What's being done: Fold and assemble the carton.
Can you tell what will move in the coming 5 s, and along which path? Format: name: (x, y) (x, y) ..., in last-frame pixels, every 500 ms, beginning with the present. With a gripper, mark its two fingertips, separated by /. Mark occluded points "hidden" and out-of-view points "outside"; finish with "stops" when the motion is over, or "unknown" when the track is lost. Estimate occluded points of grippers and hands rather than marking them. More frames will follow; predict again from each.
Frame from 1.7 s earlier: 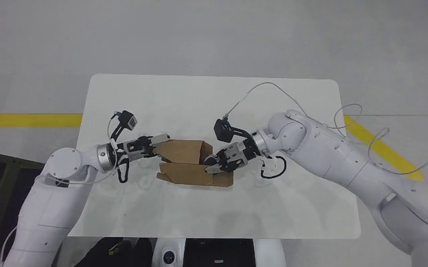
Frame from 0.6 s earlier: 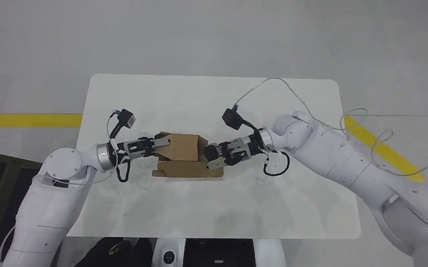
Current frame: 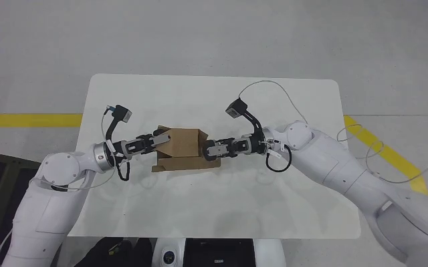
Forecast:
brown cardboard carton: (185, 150) (186, 153) (188, 154) (191, 153) (194, 151) (194, 149) (194, 150) (193, 153) (191, 155) (192, 153) (195, 145)
robot's left gripper: (170, 137)/(170, 137) (173, 140)/(173, 140) (174, 140)/(174, 140) (175, 141)/(175, 141) (174, 142)/(170, 141) (175, 142)/(153, 135) (186, 147)/(171, 143) (177, 141)/(162, 135) (169, 139)/(157, 132) (169, 136)/(156, 130) (179, 146)/(168, 142)
robot's right gripper: (210, 152)/(203, 151) (203, 152)/(201, 150) (196, 151)/(193, 151) (190, 150)/(189, 150) (190, 149)/(190, 149) (191, 147)/(191, 147) (188, 148)/(188, 148) (192, 146)/(192, 146) (187, 160)/(187, 160) (186, 159)/(186, 159) (192, 144)/(191, 144)

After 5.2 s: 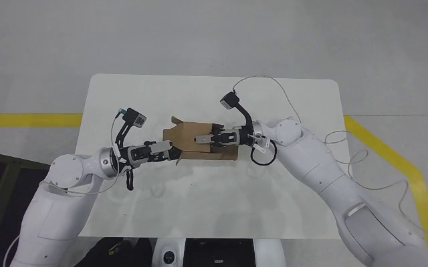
brown cardboard carton: (197, 141) (199, 132) (200, 132) (207, 137) (210, 139) (208, 142) (206, 142) (208, 140) (206, 140) (203, 141) (199, 144)
robot's left gripper: (180, 147)/(169, 144) (182, 152)/(172, 149) (185, 150)/(174, 146) (162, 144)/(156, 139) (166, 148)/(171, 147) (176, 146)/(180, 147) (171, 138)/(173, 135) (169, 144)/(173, 141) (165, 145)/(168, 141) (174, 148)/(178, 144) (175, 145)/(179, 142)
robot's right gripper: (194, 139)/(194, 139) (196, 131)/(196, 131) (195, 133)/(195, 133) (204, 137)/(204, 137) (208, 138)/(208, 138) (205, 143)/(205, 143) (203, 143)/(203, 143) (203, 139)/(203, 139) (204, 138)/(204, 138) (200, 140)/(200, 140) (195, 146)/(195, 146)

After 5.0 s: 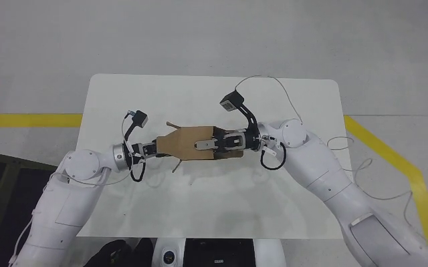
brown cardboard carton: (199, 144) (196, 146) (207, 127) (201, 136) (197, 140) (198, 142) (202, 152) (199, 157) (200, 153) (200, 148) (209, 143)
robot's left gripper: (175, 145)/(179, 142) (175, 143)/(179, 139) (173, 150)/(180, 149) (174, 145)/(180, 143) (177, 146)/(182, 146) (175, 145)/(181, 144) (161, 137)/(166, 133) (171, 144)/(173, 140) (176, 149)/(178, 147) (176, 150)/(179, 148) (169, 140)/(172, 138)
robot's right gripper: (195, 146)/(195, 146) (192, 149)/(192, 149) (204, 128)/(204, 128) (198, 138)/(198, 138) (194, 143)/(194, 143) (194, 142)/(194, 142) (199, 158)/(199, 158) (197, 156)/(197, 156) (194, 153)/(194, 153) (193, 153)/(193, 153) (207, 143)/(207, 143)

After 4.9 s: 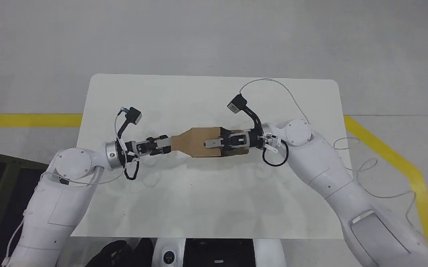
brown cardboard carton: (208, 143) (211, 143) (210, 143) (208, 144) (205, 146) (204, 147) (204, 148) (204, 149) (205, 152) (206, 157) (208, 161)
robot's left gripper: (170, 143)/(174, 140) (171, 142)/(179, 145) (169, 142)/(178, 141) (172, 146)/(179, 144) (170, 141)/(173, 137) (173, 145)/(176, 141) (176, 149)/(179, 144) (181, 152)/(183, 148) (181, 152)/(183, 148) (180, 151)/(182, 148) (165, 140)/(176, 158)
robot's right gripper: (204, 144)/(204, 144) (207, 145)/(207, 145) (205, 145)/(205, 145) (200, 147)/(200, 147) (198, 149)/(198, 149) (196, 150)/(196, 150) (193, 152)/(193, 151) (192, 152)/(192, 152) (192, 154)/(192, 154) (194, 154)/(194, 154) (196, 165)/(196, 165)

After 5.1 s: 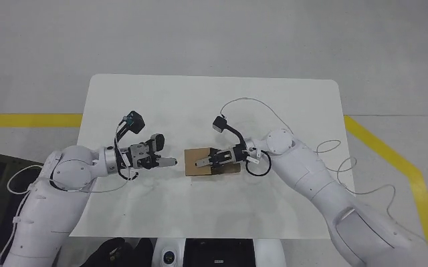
brown cardboard carton: (208, 162) (205, 158) (203, 154) (204, 152) (205, 150) (206, 148) (205, 147) (205, 147) (204, 146) (203, 148) (204, 150)
robot's left gripper: (164, 140)/(176, 164) (165, 136)/(176, 177) (171, 137)/(179, 180) (170, 137)/(179, 179) (176, 136)/(191, 175) (183, 137)/(199, 174) (177, 131)/(192, 167) (176, 127)/(187, 166) (184, 127)/(194, 165) (189, 130)/(196, 169) (189, 131)/(196, 171)
robot's right gripper: (195, 164)/(195, 164) (192, 157)/(192, 157) (191, 151)/(195, 153) (202, 142)/(206, 146) (220, 138)/(223, 139) (233, 152)/(233, 152) (219, 159)/(219, 159) (213, 153)/(213, 153) (210, 148)/(210, 148) (203, 148)/(203, 148) (202, 148)/(202, 148)

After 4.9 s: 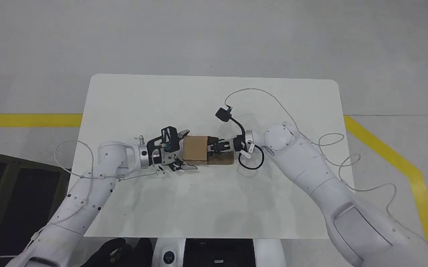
robot's right gripper: (200, 149)/(200, 149) (214, 145)/(214, 145) (218, 141)/(218, 141) (206, 149)/(206, 149) (197, 153)/(198, 153) (202, 149)/(202, 149) (221, 139)/(221, 139) (230, 146)/(234, 146) (225, 153)/(230, 153) (219, 146)/(223, 144) (213, 145)/(216, 145)

